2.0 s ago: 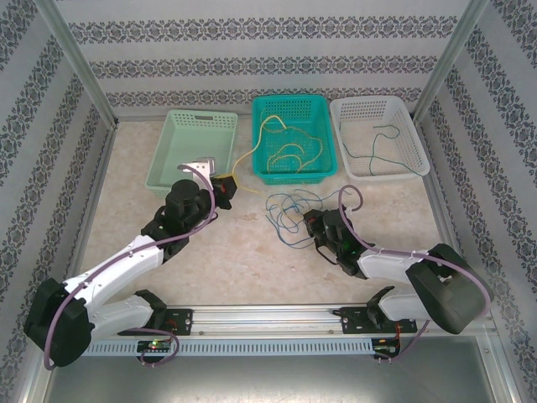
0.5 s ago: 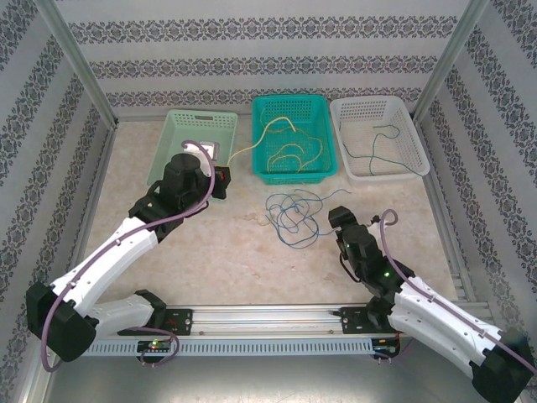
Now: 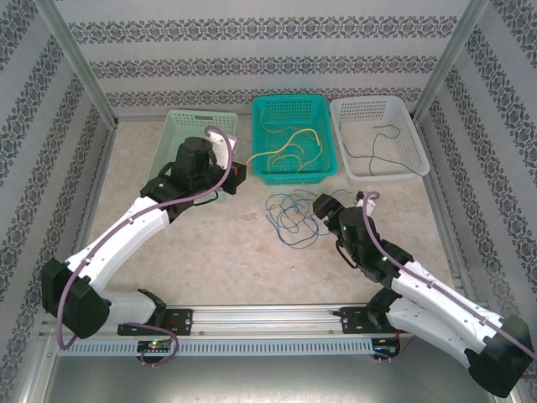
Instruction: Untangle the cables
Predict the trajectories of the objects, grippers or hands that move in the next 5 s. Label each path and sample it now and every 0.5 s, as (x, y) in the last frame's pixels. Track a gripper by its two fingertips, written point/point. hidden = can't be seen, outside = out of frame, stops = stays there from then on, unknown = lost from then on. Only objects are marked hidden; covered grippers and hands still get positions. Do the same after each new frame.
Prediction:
long yellow cable: (270, 172) (277, 174) (280, 176) (281, 179) (282, 182) (283, 186) (276, 160) (281, 143) (278, 135) (275, 132) (273, 136)
robot's left gripper: (247, 166)/(247, 166) (258, 165)/(258, 165) (262, 169)/(262, 169) (273, 178)/(273, 178) (285, 187)/(285, 187) (279, 189)/(279, 189) (269, 138)/(269, 138) (269, 141)/(269, 141) (266, 113)/(266, 113) (259, 119)/(259, 119) (260, 124)/(260, 124)
robot's right gripper: (333, 192)/(346, 208) (309, 165)/(324, 178) (306, 152)/(319, 166) (312, 132)/(318, 138) (293, 124)/(293, 124) (291, 123)/(307, 134) (344, 140)/(360, 156) (343, 167)/(358, 182) (346, 181)/(359, 197) (351, 190)/(363, 206) (350, 191)/(362, 208)

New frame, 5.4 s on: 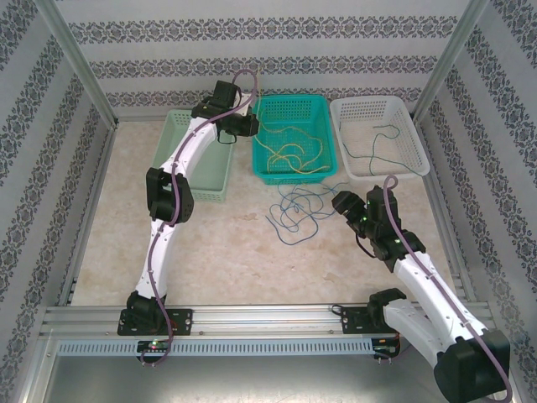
short blue cable: (293, 236) (293, 236) (293, 236) (293, 236) (293, 236) (294, 238) (294, 243) (293, 226) (293, 211) (302, 204) (308, 195)
robot's left gripper: (257, 126)/(258, 126) (259, 127)/(270, 131) (262, 129)/(282, 137) (236, 143)/(261, 150) (228, 169)/(252, 173) (226, 170)/(251, 175) (224, 168)/(249, 173) (250, 178)/(267, 189) (286, 201)/(293, 214) (293, 211)/(294, 213) (289, 206)/(289, 206)
robot's right gripper: (348, 194)/(360, 210) (348, 196)/(360, 212) (336, 205)/(351, 219) (307, 206)/(324, 213) (312, 223)/(327, 229) (320, 230)/(325, 232) (325, 229)/(325, 229) (324, 197)/(325, 198) (327, 176)/(327, 176) (335, 168)/(335, 168) (340, 177)/(341, 178)

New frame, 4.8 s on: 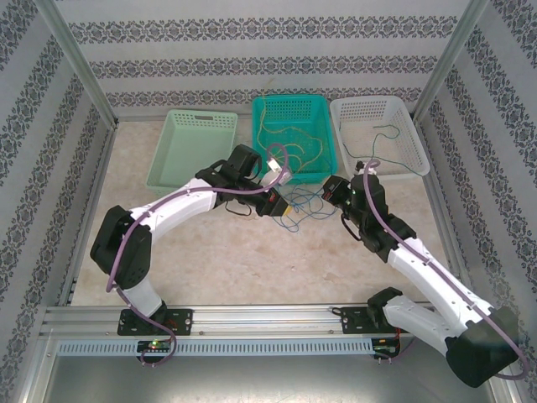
long yellow cable: (271, 140) (271, 140) (271, 140) (271, 140) (271, 140) (271, 140) (271, 140) (271, 140) (275, 146) (279, 151) (282, 150)
short blue cable: (307, 200) (310, 188) (277, 155) (218, 128) (204, 161) (201, 168) stops
robot's left gripper: (292, 209)/(292, 209) (286, 195)/(287, 196) (273, 189)/(274, 190) (211, 153)/(211, 153) (195, 173)/(206, 171) (185, 169)/(211, 164) (188, 176)/(214, 171) (190, 176)/(215, 170) stops
robot's right gripper: (340, 175)/(340, 175) (341, 183)/(341, 183) (344, 162)/(344, 181) (348, 172)/(354, 192) (361, 184)/(368, 204) (335, 163)/(347, 176) (274, 133)/(285, 135) (275, 154)/(287, 153) (285, 157)/(285, 157) (279, 166)/(296, 168) (283, 122)/(304, 126)

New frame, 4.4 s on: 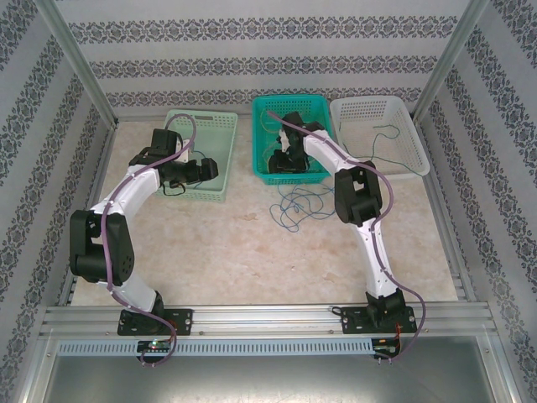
long blue cable: (292, 210) (292, 210) (292, 210) (292, 210) (292, 210) (292, 210) (285, 205) (272, 201) (268, 199) stops
robot's left gripper: (191, 176)/(216, 170) (192, 177)/(217, 171) (208, 182)/(234, 182) (271, 219)/(286, 238) (288, 224)/(300, 245) (302, 230)/(302, 231) (287, 217)/(287, 217) (262, 207)/(262, 207) (256, 200)/(256, 200) (258, 198)/(258, 198) (250, 198)/(250, 198)
robot's right gripper: (282, 168)/(294, 169) (279, 125)/(300, 129) (315, 184)/(333, 188) (329, 204)/(347, 214) (335, 204)/(352, 216) (344, 206)/(360, 220) (335, 202)/(351, 214) (314, 193)/(330, 204) (297, 180)/(307, 197) (281, 175)/(284, 196) (276, 175)/(277, 197)

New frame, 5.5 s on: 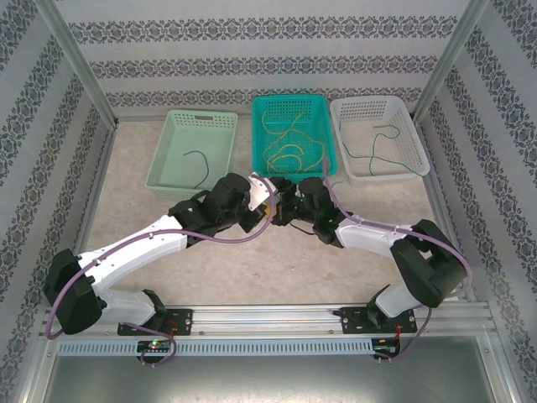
long blue cable: (274, 202) (278, 207) (275, 203) (266, 189) (256, 175) (260, 154) (274, 141) (270, 137) (259, 127) (240, 123) (218, 134)
robot's left gripper: (265, 202)/(265, 202) (258, 209)/(264, 215) (211, 188)/(242, 198) (237, 186)/(259, 201) (251, 179)/(269, 198) (258, 183)/(265, 189) (258, 187)/(265, 192) (248, 175)/(268, 193) (244, 153)/(268, 168) (239, 152)/(240, 152) (185, 144)/(186, 144)
robot's right gripper: (271, 177)/(270, 198) (281, 163)/(281, 163) (277, 136)/(277, 136) (263, 126)/(264, 126) (254, 103)/(255, 103) (279, 72)/(279, 73) (303, 54)/(303, 55) (293, 53)/(293, 53) (269, 41)/(269, 41) (255, 45)/(255, 45) (223, 66)/(223, 67)

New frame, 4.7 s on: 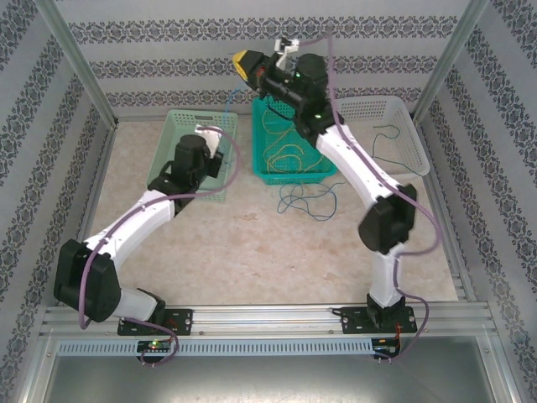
long blue cable: (230, 124) (211, 140) (199, 154) (195, 156) (208, 157) stops
long blue cable: (308, 201) (308, 201) (308, 201) (308, 201) (308, 201) (308, 201) (308, 201) (308, 201) (308, 201) (308, 206) (293, 204)
robot's left gripper: (212, 144)/(213, 144) (187, 155)/(187, 156) (175, 160)/(197, 164) (159, 163)/(177, 159) (176, 161)/(193, 157) (193, 163)/(209, 160) (210, 164)/(228, 163) (208, 178)/(224, 179) stops
robot's right gripper: (244, 47)/(244, 47) (225, 94)/(225, 99) (217, 94)/(219, 114) (215, 99)/(219, 123) (204, 109)/(211, 132) (211, 86)/(223, 107) (248, 137)/(273, 141) (303, 193)/(325, 193) (307, 208)/(325, 205) (313, 211)/(317, 210) (295, 198)/(296, 198)

